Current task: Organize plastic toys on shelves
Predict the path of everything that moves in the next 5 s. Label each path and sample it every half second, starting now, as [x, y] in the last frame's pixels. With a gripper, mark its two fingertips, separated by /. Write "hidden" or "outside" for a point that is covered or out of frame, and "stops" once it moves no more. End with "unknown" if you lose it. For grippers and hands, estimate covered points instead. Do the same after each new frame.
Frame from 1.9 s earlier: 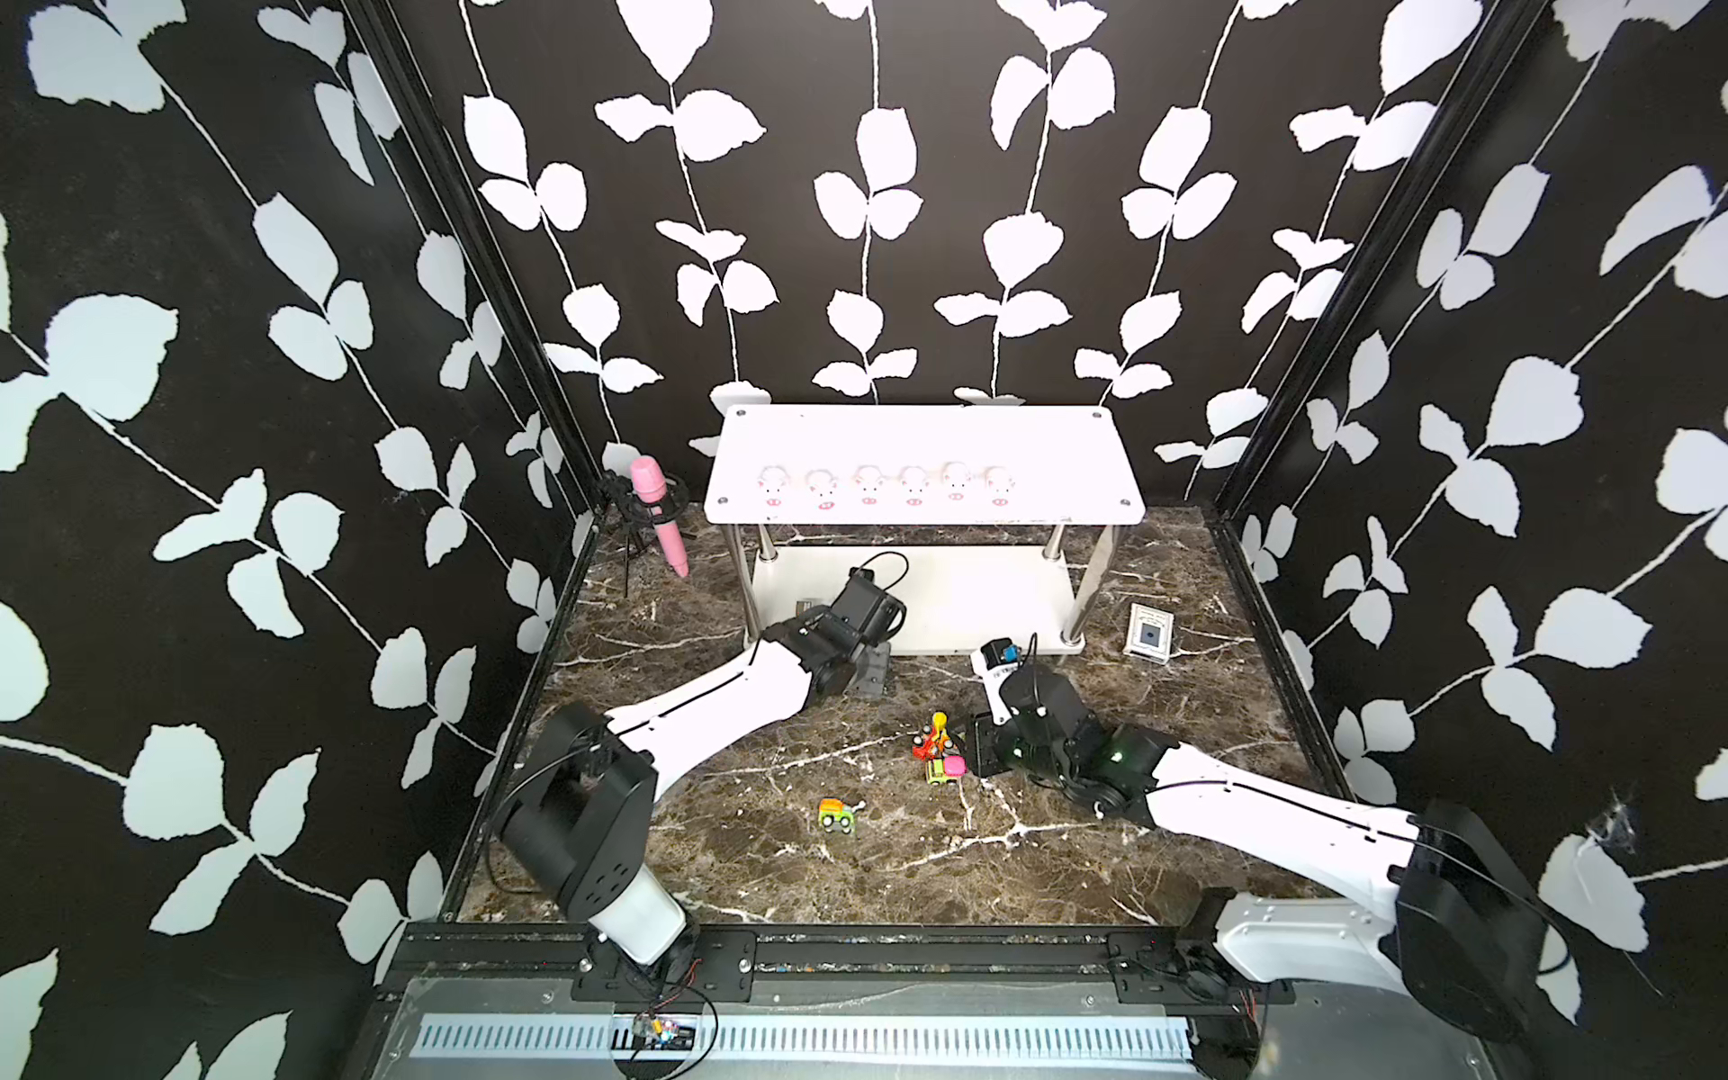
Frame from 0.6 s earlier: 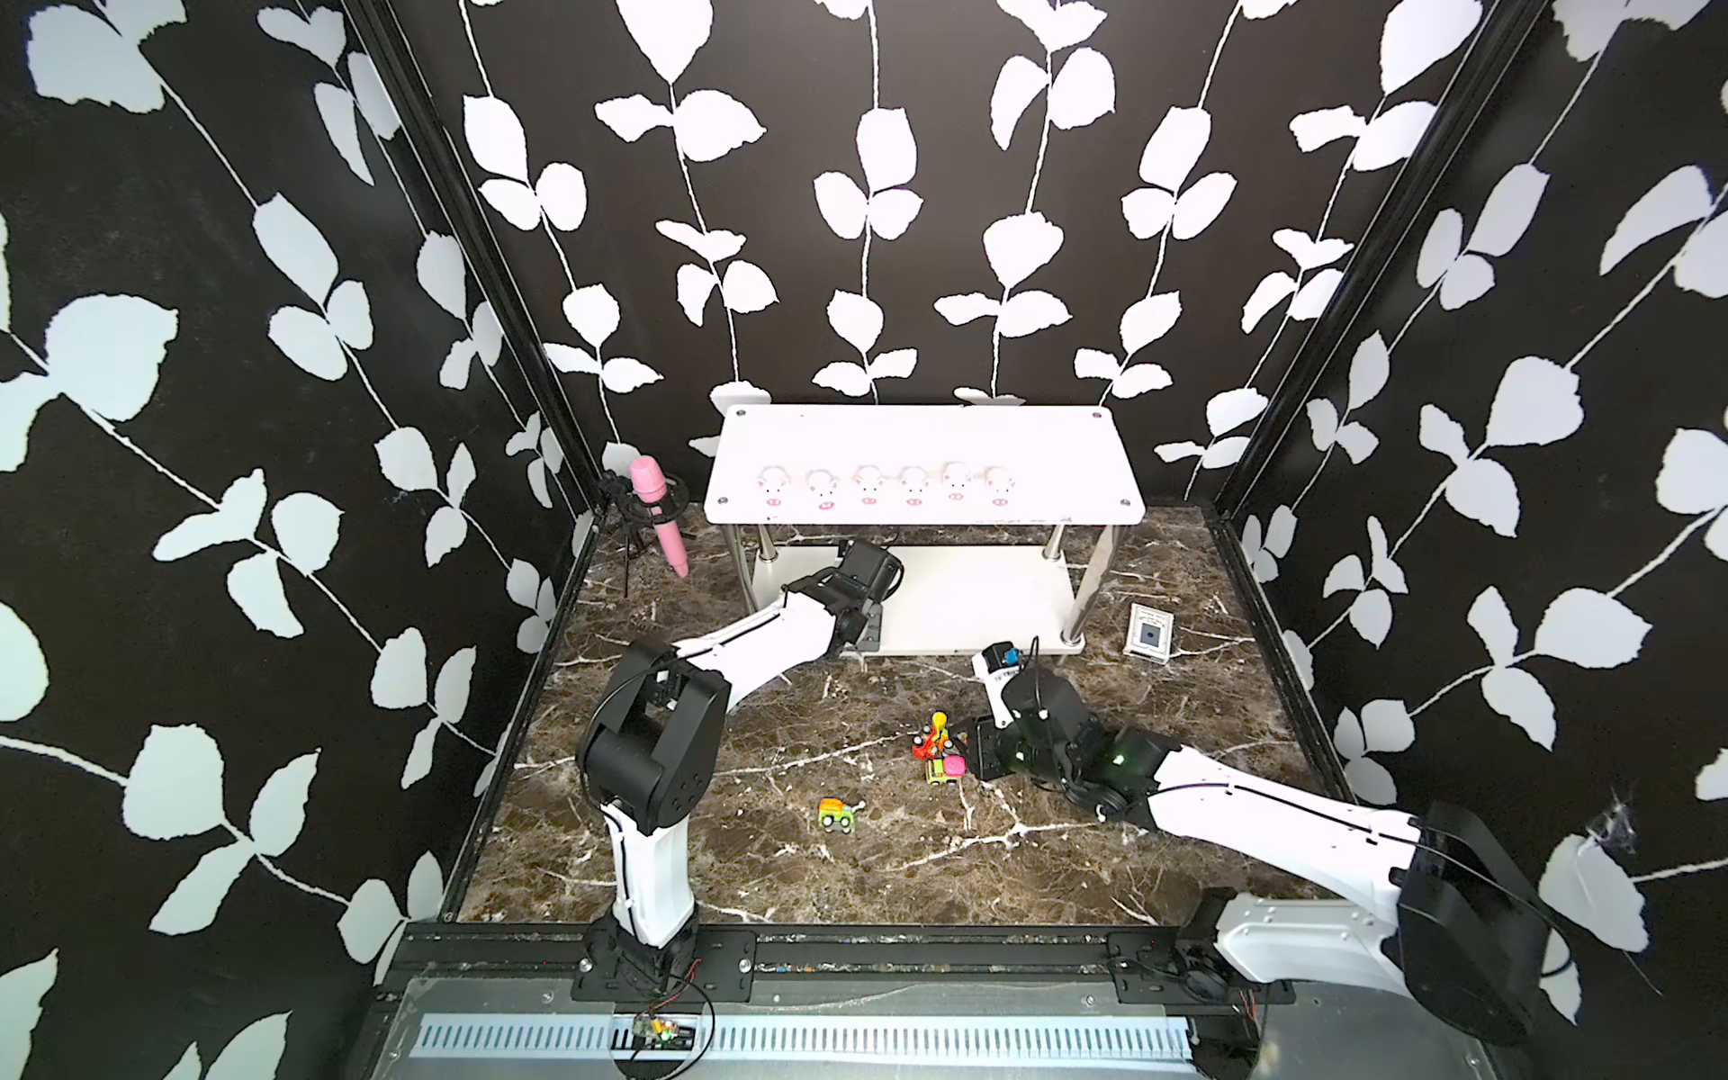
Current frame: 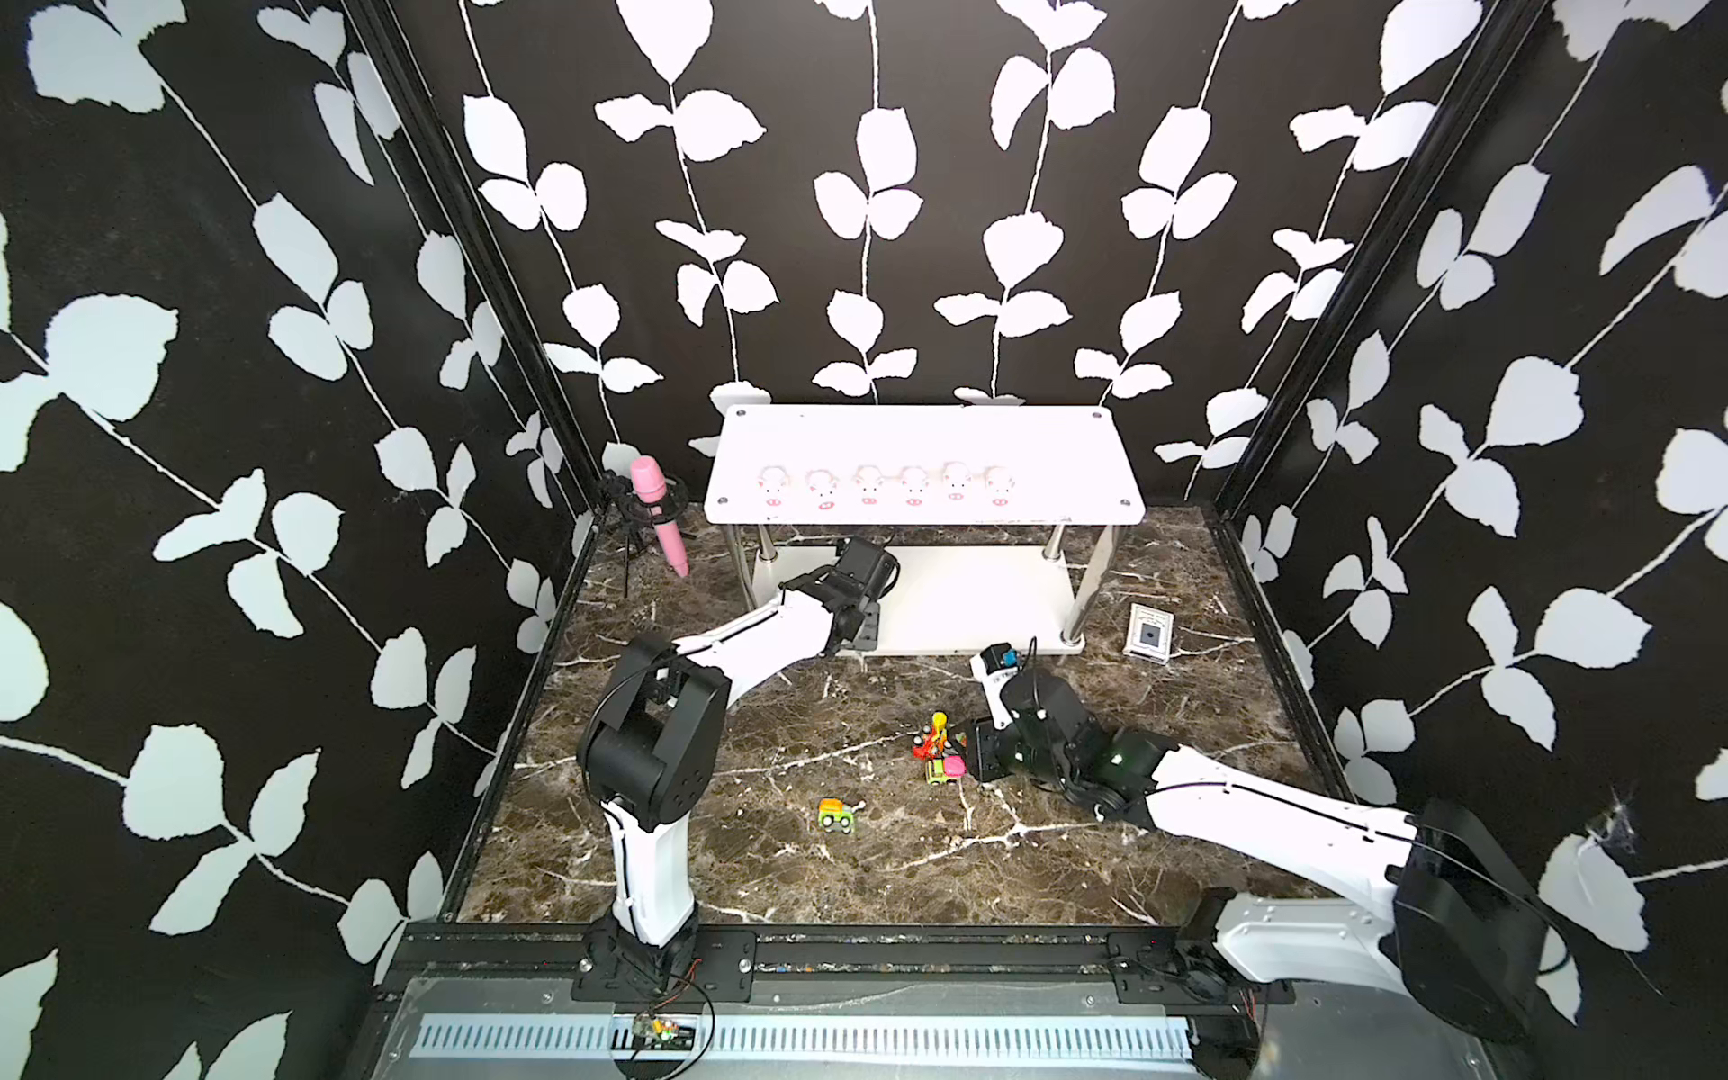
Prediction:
robot's left gripper: [828, 625]/[855, 627] [819, 637]/[847, 639] [810, 704]/[836, 707] [815, 806]/[823, 806] [832, 821]/[833, 821] [822, 813]/[833, 811] [810, 809]/[826, 807] [817, 816]/[828, 815] [810, 815]/[821, 813] [827, 801]/[837, 799] [837, 798]/[852, 796]
robot's right gripper: [949, 734]/[968, 730] [946, 741]/[966, 737] [919, 774]/[938, 766] [858, 826]/[874, 812] [845, 841]/[861, 826] [859, 818]/[876, 806] [865, 803]/[882, 793] [868, 802]/[884, 793] [855, 802]/[868, 795] [856, 807]/[869, 800] [870, 806]/[882, 800]

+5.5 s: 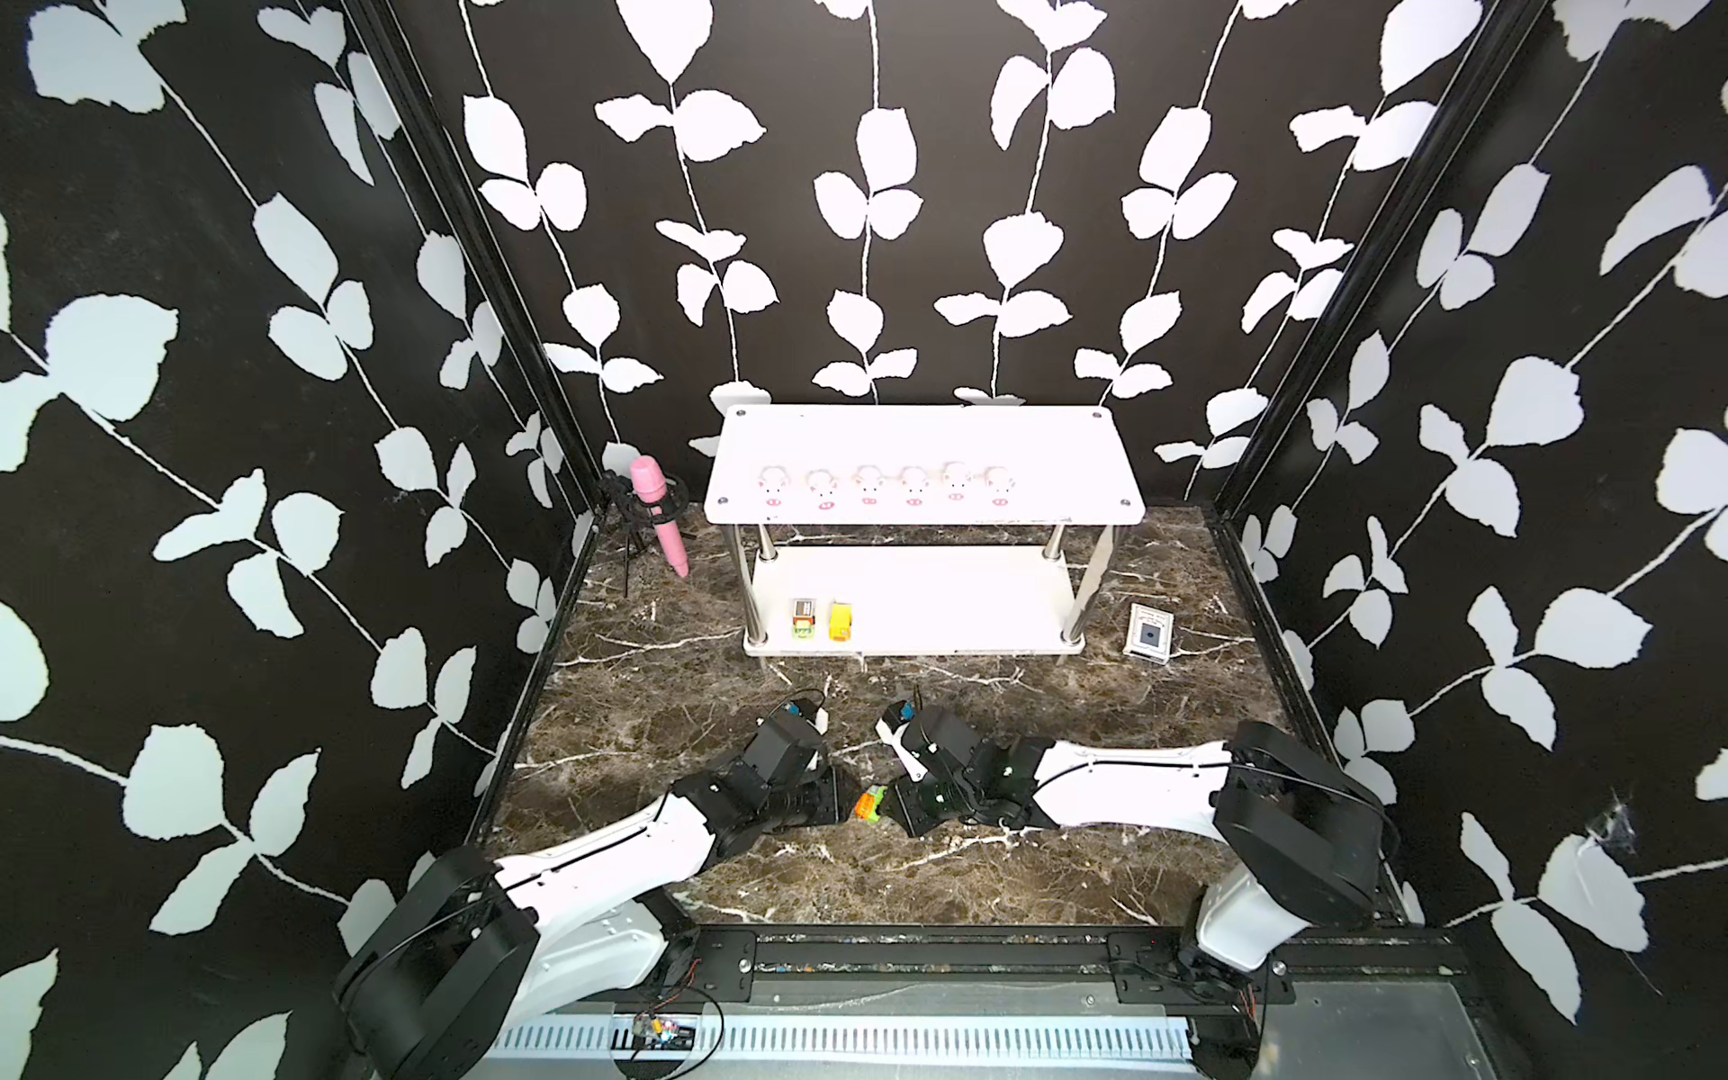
robot's left gripper: [839, 795]/[861, 792] [841, 798]/[864, 795] [852, 800]/[874, 800] [870, 816]/[879, 817] [915, 824]/[915, 824] [892, 820]/[892, 820] [880, 816]/[880, 816] [892, 825]/[892, 825] [887, 814]/[887, 814] [864, 802]/[866, 802] [875, 799]/[875, 799]
robot's right gripper: [884, 809]/[895, 804] [898, 812]/[909, 808] [905, 818]/[918, 812] [913, 813]/[923, 808] [902, 764]/[902, 764] [878, 758]/[882, 757] [875, 766]/[880, 765] [884, 770]/[890, 769] [886, 768]/[892, 766] [892, 779]/[899, 777] [896, 766]/[897, 766]

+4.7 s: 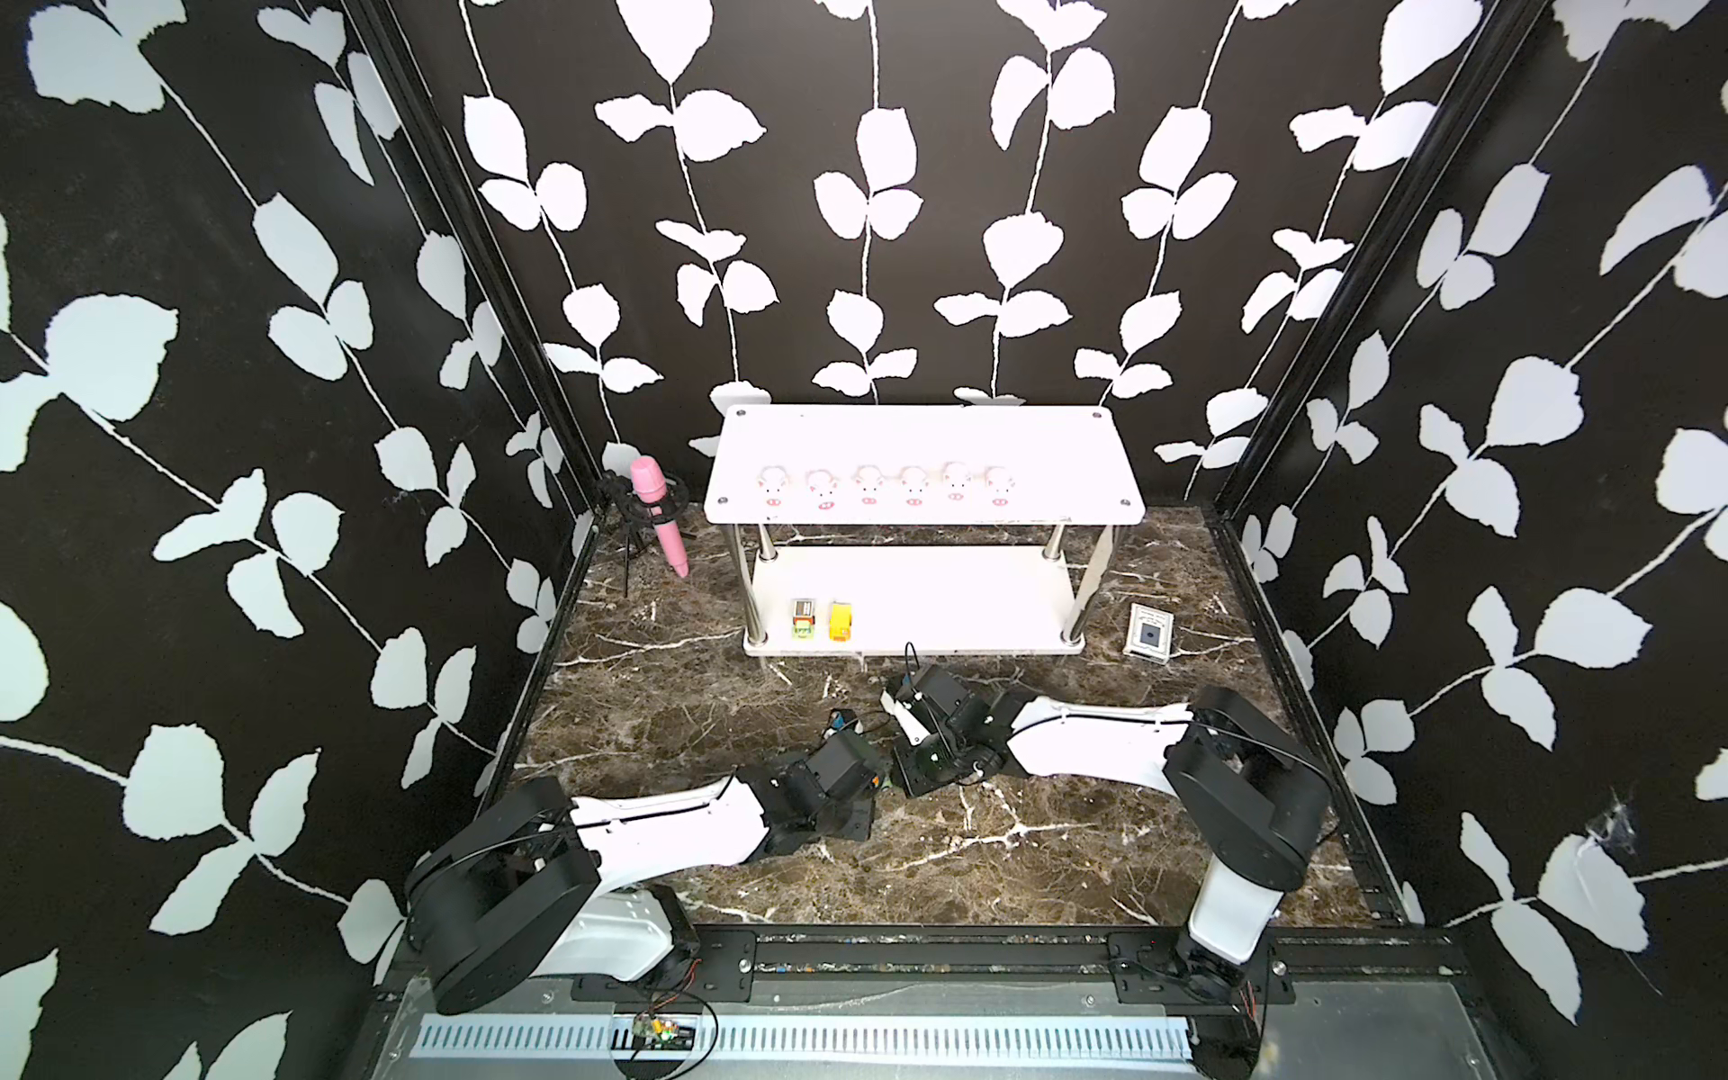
green toy truck with orange back: hidden hidden [875, 782] [875, 778] [875, 778] [872, 778] [872, 775] [870, 770] [867, 759] [885, 689] hidden
robot's left gripper: [857, 802]/[860, 802] [878, 804]/[878, 804] [873, 807]/[873, 807] [863, 795]/[863, 795] [855, 783]/[855, 783] [832, 780]/[847, 781] [777, 772]/[800, 769] [778, 783]/[800, 780] stops
robot's right gripper: [892, 780]/[898, 779] [888, 759]/[888, 759] [876, 755]/[876, 755] [887, 773]/[887, 773] [888, 782]/[894, 780] [890, 781]/[910, 773] [871, 806]/[902, 789] [860, 795]/[888, 780] [862, 783]/[875, 777] [878, 708]/[891, 705] [864, 637]/[878, 635]

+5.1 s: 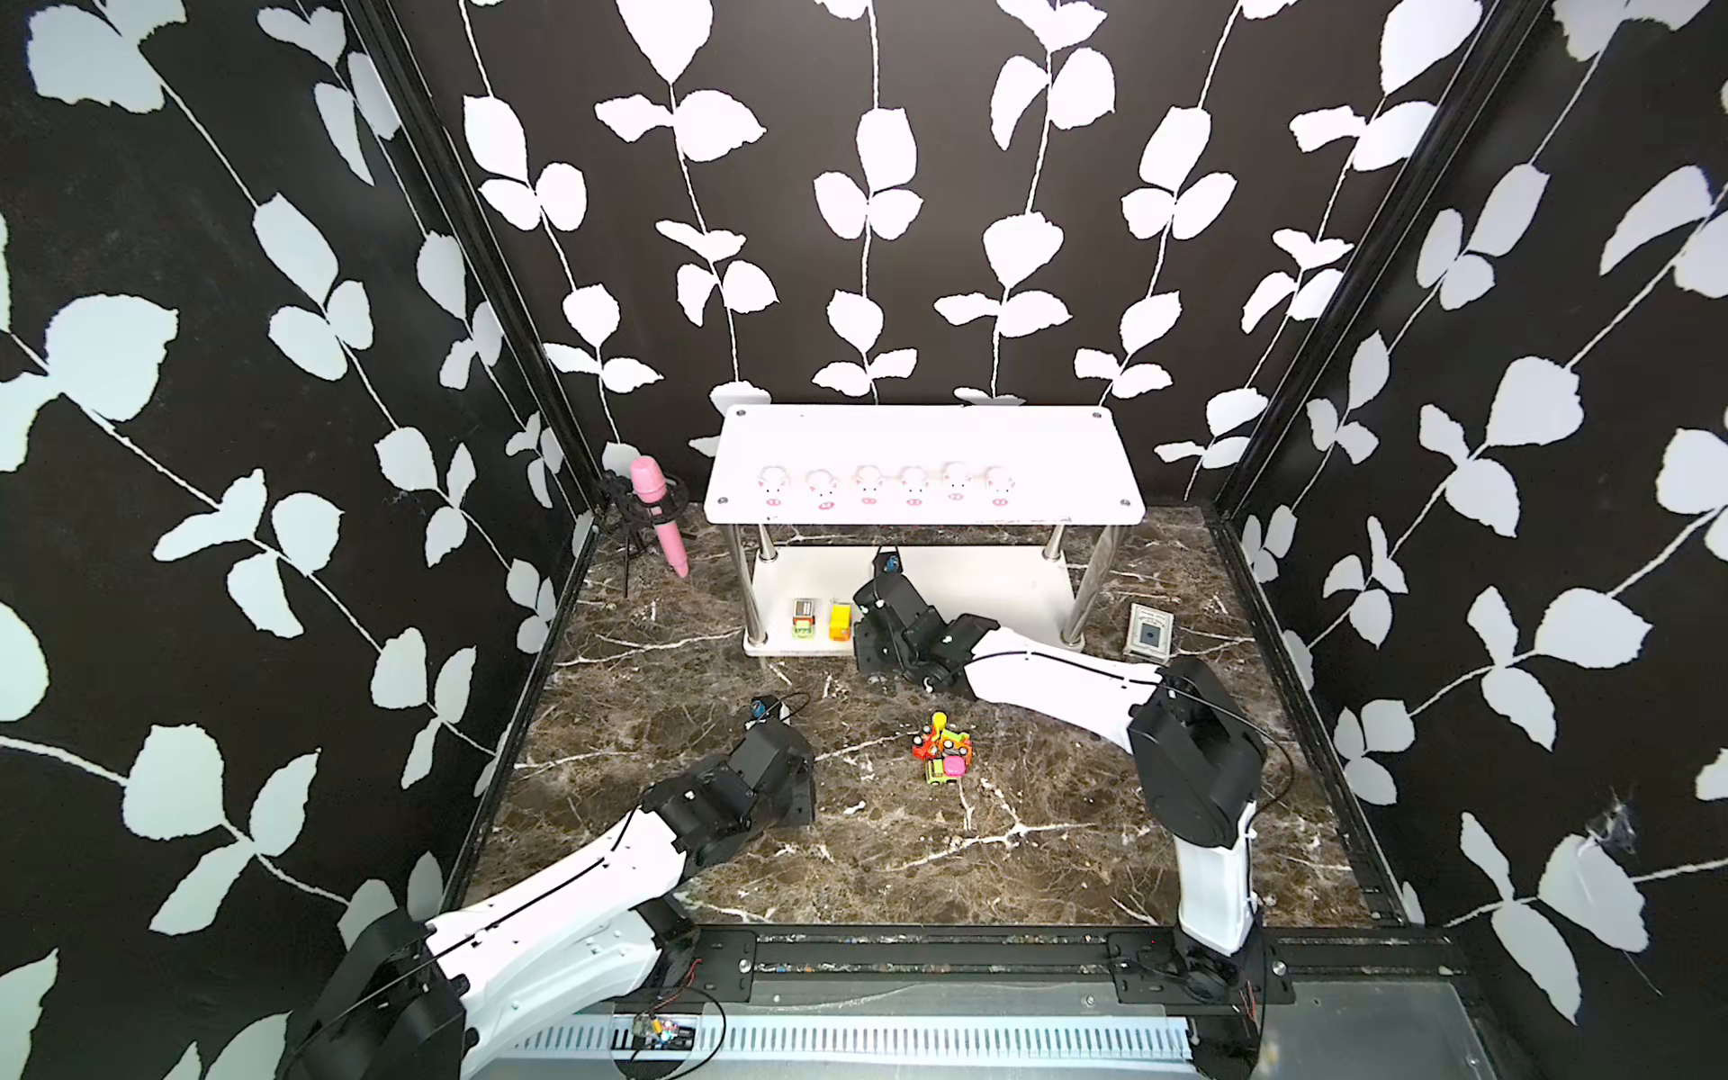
robot's left gripper: [791, 785]/[812, 783] [792, 788]/[813, 786] [793, 788]/[813, 786] [797, 789]/[818, 788] [858, 759]/[886, 764] [906, 729]/[927, 734] [910, 731]/[922, 734] [865, 748]/[878, 751] [892, 732]/[908, 735] stops
robot's right gripper: [864, 633]/[878, 632] [870, 628]/[884, 627] [863, 629]/[884, 628] [867, 622]/[896, 621] [922, 687]/[950, 682] [958, 737]/[986, 733] [954, 740]/[981, 736] [949, 747]/[976, 743] [938, 736]/[964, 732] stops

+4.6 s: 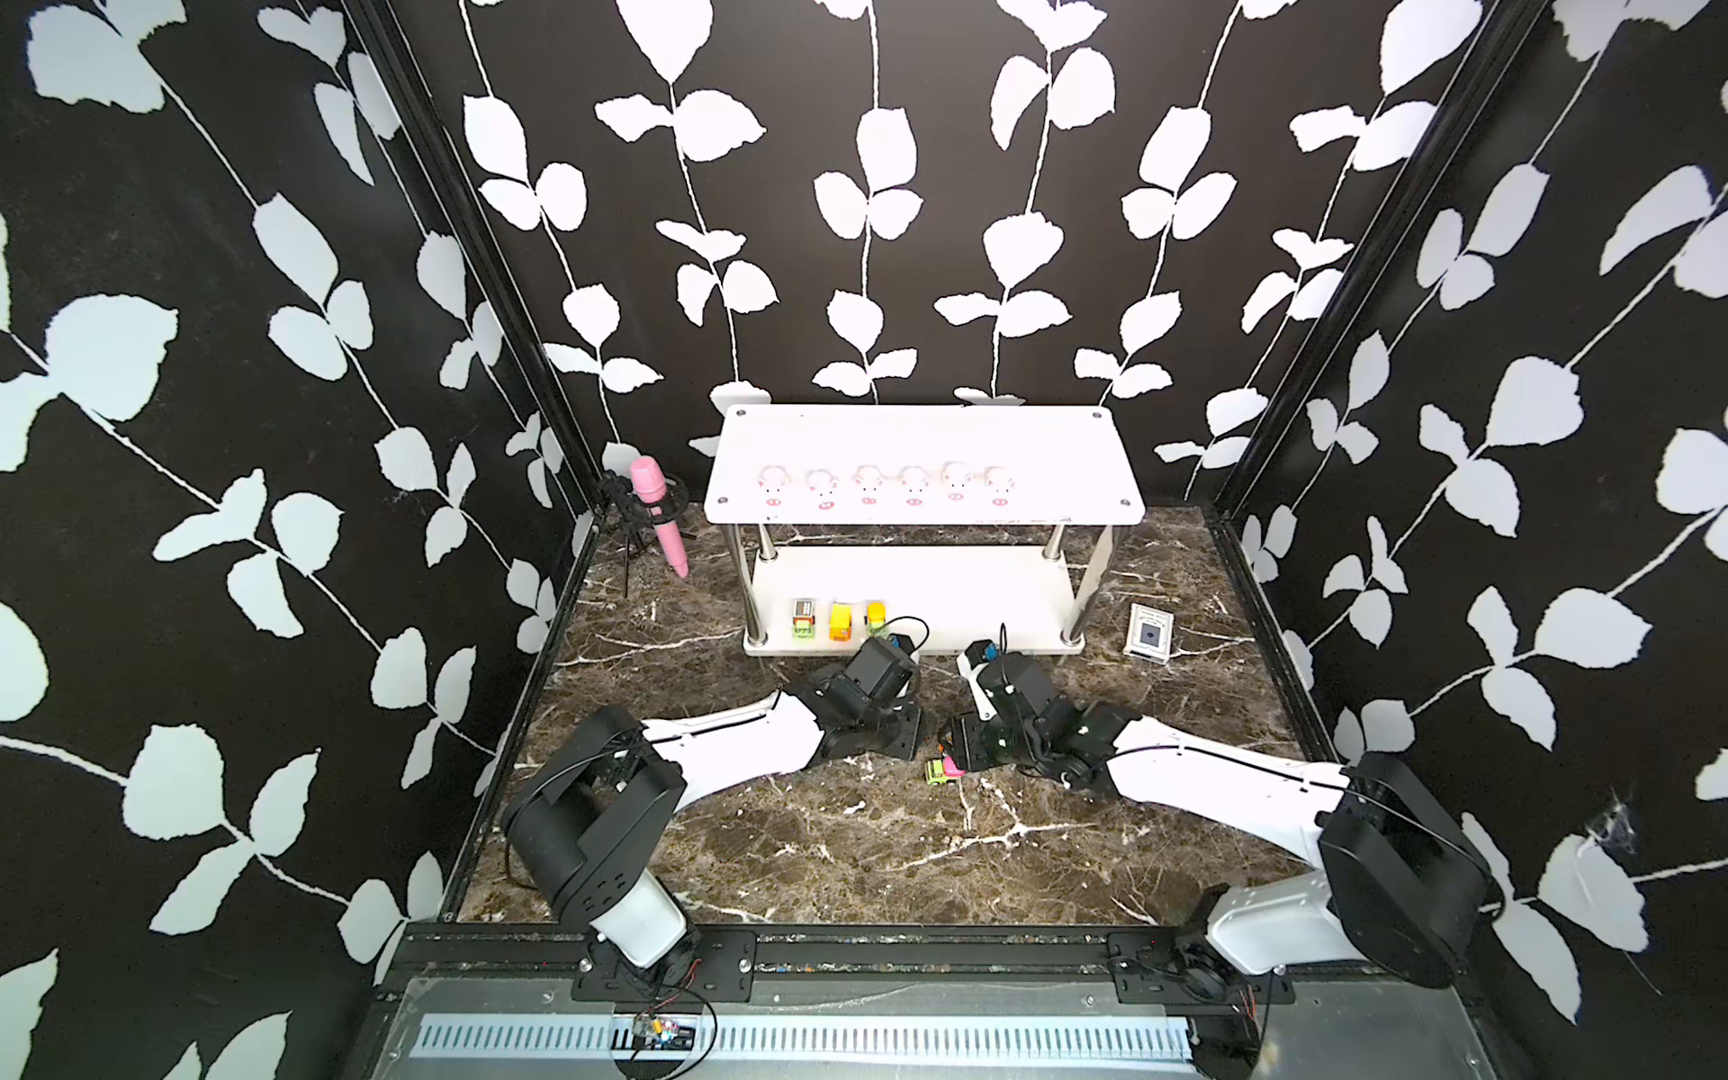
robot's left gripper: [901, 727]/[925, 732] [902, 728]/[912, 731] [887, 746]/[893, 749] [857, 753]/[874, 761] [888, 767]/[905, 774] [899, 773]/[906, 776] [880, 760]/[882, 760] [862, 758]/[871, 761] [847, 771]/[872, 776] [855, 775]/[886, 780] [867, 767]/[892, 774]
robot's right gripper: [940, 736]/[967, 731] [940, 736]/[966, 732] [931, 743]/[956, 738] [892, 724]/[906, 721] [876, 717]/[886, 715] [900, 726]/[910, 724] [898, 746]/[908, 743] [889, 757]/[898, 754] [880, 769]/[890, 767] [895, 742]/[912, 740] [941, 721]/[962, 720]

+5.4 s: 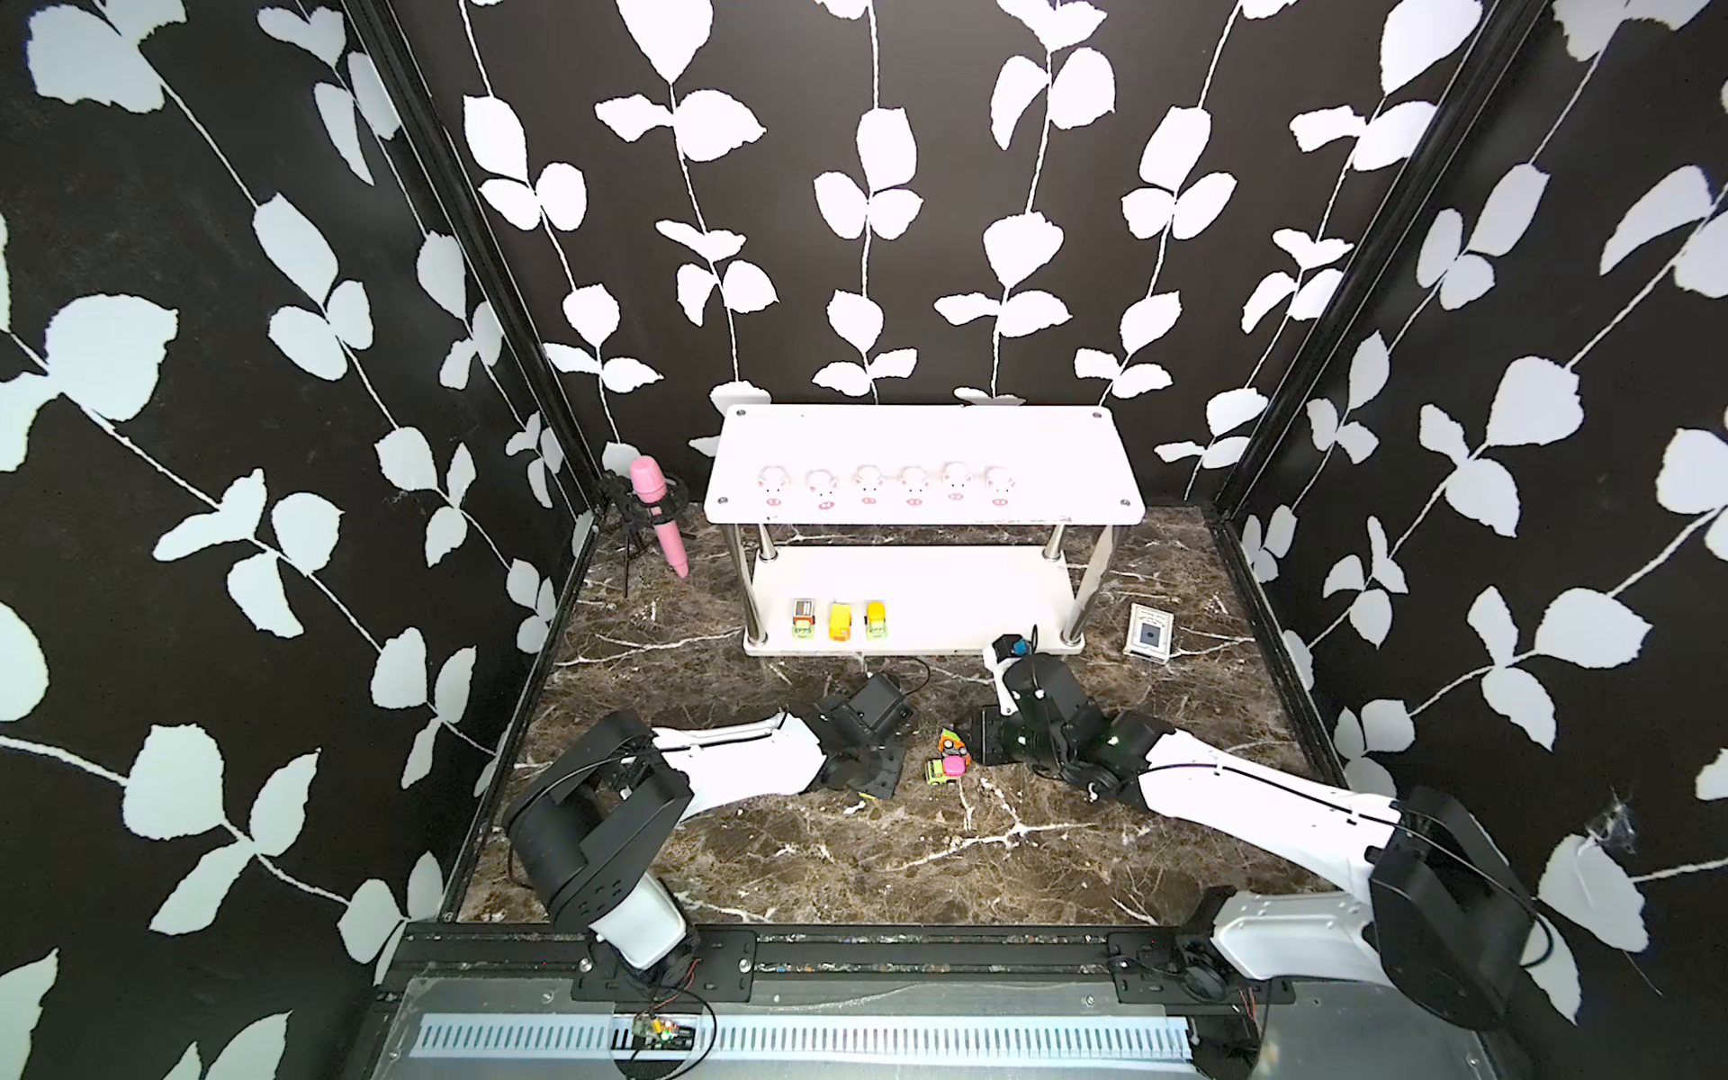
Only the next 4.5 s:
robot's left gripper: [874, 767]/[888, 772] [902, 722]/[916, 726] [921, 651]/[936, 654] [904, 624]/[918, 625] [910, 620]/[924, 620] [909, 615]/[923, 615] [906, 615]/[934, 615] [900, 621]/[929, 623] [902, 639]/[931, 644] [909, 725]/[919, 727]
robot's right gripper: [956, 725]/[978, 724] [972, 730]/[994, 729] [985, 727]/[1007, 727] [983, 732]/[1005, 732] [976, 739]/[997, 739] [975, 740]/[997, 740] [975, 740]/[997, 740] [975, 742]/[997, 742] [975, 747]/[997, 747] [968, 789]/[976, 788]

